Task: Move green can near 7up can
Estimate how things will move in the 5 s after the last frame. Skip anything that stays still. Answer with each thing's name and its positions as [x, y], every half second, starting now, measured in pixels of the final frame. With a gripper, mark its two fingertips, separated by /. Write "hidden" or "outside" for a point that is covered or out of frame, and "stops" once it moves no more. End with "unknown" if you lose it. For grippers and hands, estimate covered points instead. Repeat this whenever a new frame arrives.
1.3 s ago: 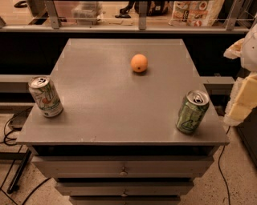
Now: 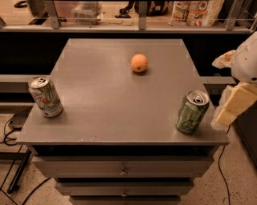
green soda can: [192, 112] [192, 112] [192, 112] [191, 113] [190, 113] [182, 109] [163, 100] [142, 89] [131, 87] [114, 91] [98, 95]
robot gripper: [216, 127]/[213, 64] [202, 131]/[200, 76] [190, 134]/[188, 91] [188, 130]/[185, 100] [186, 126]/[183, 105] [179, 120]/[177, 104] [159, 112]/[159, 94] [139, 102]/[138, 82] [128, 100]/[128, 79] [113, 103]/[112, 84] [96, 105]/[96, 88]

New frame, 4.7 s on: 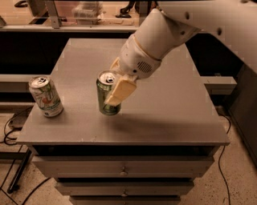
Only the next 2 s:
green soda can: [109, 93] [93, 96] [83, 97] [76, 99] [73, 101]
robot gripper: [107, 104]/[107, 85] [91, 105]/[91, 88] [80, 106]/[81, 89] [73, 108]/[74, 91] [69, 112]/[70, 94]

